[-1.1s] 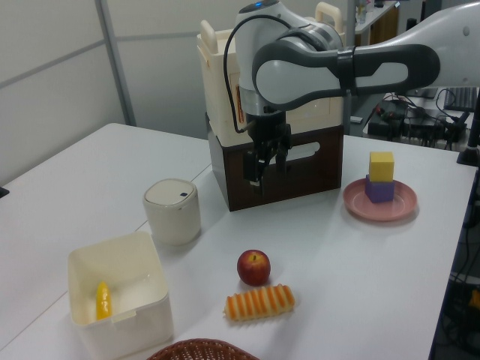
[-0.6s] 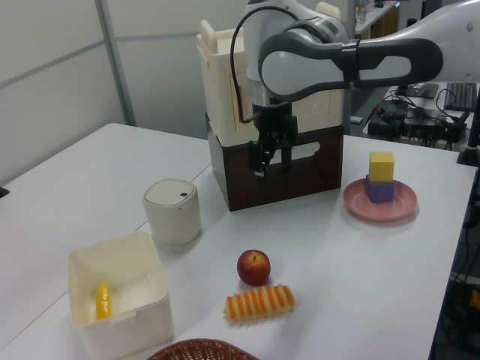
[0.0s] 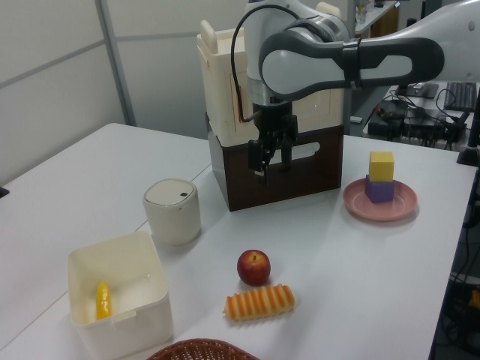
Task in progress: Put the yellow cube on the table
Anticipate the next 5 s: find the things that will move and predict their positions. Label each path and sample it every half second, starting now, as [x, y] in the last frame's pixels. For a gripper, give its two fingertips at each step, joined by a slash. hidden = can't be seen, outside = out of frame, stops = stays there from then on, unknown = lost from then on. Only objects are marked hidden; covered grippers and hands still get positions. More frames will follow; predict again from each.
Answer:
yellow cube: [381, 166] [381, 166] [381, 166] [381, 166] [381, 166] [381, 166] [381, 166] [381, 167] [382, 165] [376, 155] [346, 158]
gripper: [286, 163]/[264, 183] [285, 165]/[265, 185] [288, 162]/[268, 182] [346, 121]/[332, 138] [387, 114]/[381, 130] [389, 135]/[384, 152] [388, 148]/[387, 165] [388, 155]/[387, 171] [387, 160]/[387, 170] [383, 145]/[383, 155] [350, 151]/[348, 161]

